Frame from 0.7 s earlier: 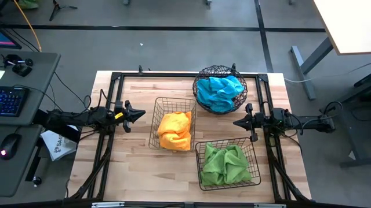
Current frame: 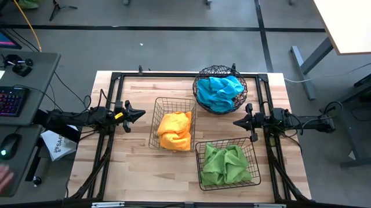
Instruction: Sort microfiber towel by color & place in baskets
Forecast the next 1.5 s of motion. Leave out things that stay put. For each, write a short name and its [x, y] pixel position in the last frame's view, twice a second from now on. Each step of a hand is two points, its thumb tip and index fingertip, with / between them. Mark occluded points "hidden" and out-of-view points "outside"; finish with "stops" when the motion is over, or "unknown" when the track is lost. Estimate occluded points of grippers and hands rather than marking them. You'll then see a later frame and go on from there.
human hand: [0, 171]/[3, 165] [1, 154]/[16, 142] [0, 144]/[9, 135] [0, 145]/[7, 136]

